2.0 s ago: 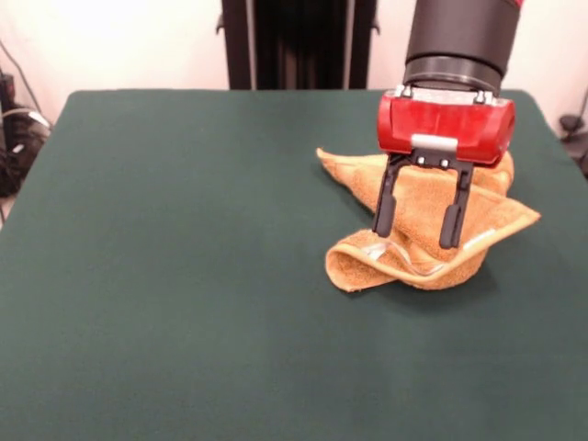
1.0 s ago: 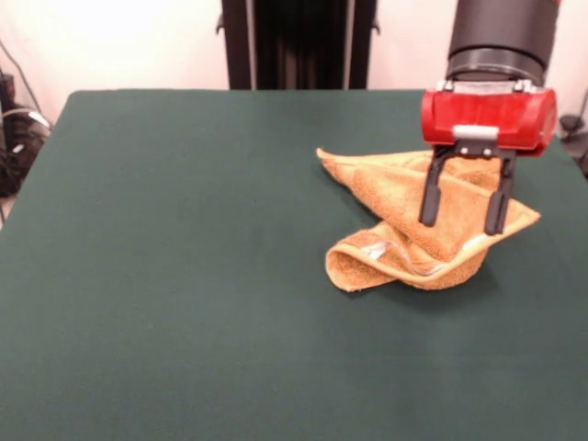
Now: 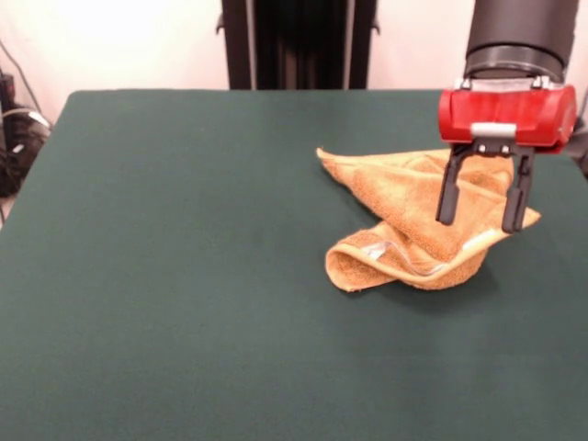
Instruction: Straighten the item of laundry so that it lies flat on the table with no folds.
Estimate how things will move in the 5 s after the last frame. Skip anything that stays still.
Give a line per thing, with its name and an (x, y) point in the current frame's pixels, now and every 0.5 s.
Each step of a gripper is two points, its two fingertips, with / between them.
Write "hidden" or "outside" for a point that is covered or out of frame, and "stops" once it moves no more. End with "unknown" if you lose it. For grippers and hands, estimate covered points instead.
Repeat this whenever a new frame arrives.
orange towel: (426, 217) (426, 217) (426, 217) (426, 217) (426, 217) (426, 217) (426, 217) (426, 217) (426, 217) (426, 217) (412, 218)
gripper: (505, 229)/(455, 223) (497, 233)/(448, 227) (476, 262)/(430, 255) (433, 266)/(393, 257) (424, 228)/(388, 221) (448, 213)/(411, 209) (503, 212)/(464, 212) (545, 212)/(509, 214) outside/(559, 213) outside/(559, 214) (503, 233)/(476, 222)

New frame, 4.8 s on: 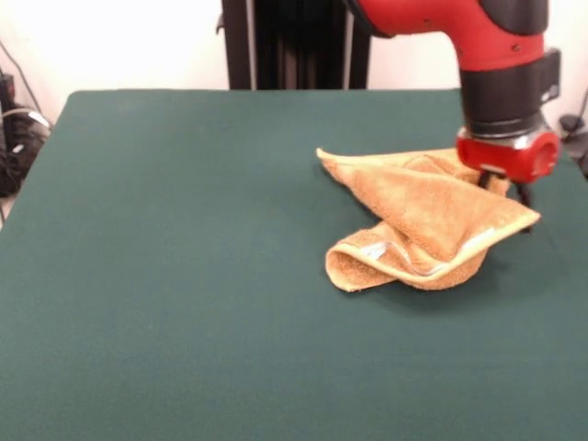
orange towel: (426, 217) (390, 221) (366, 223) (360, 224) stops
gripper: (524, 231)/(495, 222) (455, 240)/(430, 227) (397, 247)/(375, 233) (375, 208)/(351, 196) (321, 121)/(297, 111) (257, 93)/(237, 84) (246, 112)/(227, 104) (283, 132)/(261, 125) (362, 139)/(332, 136) (410, 151)/(376, 149) (420, 178)/(386, 175)

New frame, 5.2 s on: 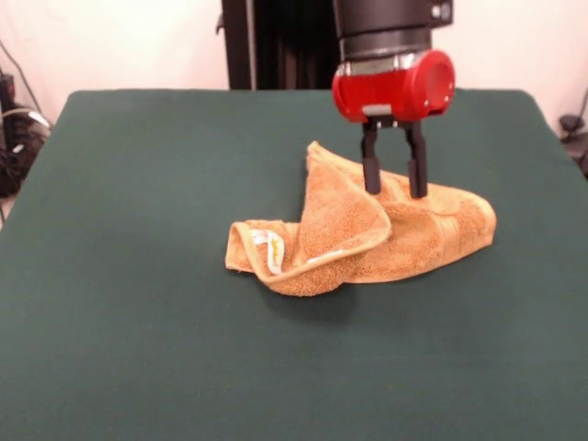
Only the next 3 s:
gripper: (406, 210)/(374, 205) (340, 222)/(313, 213) (311, 230)/(285, 221) (323, 237)/(296, 228) (346, 234)/(316, 229) (377, 230)/(343, 229) (417, 245)/(383, 244)

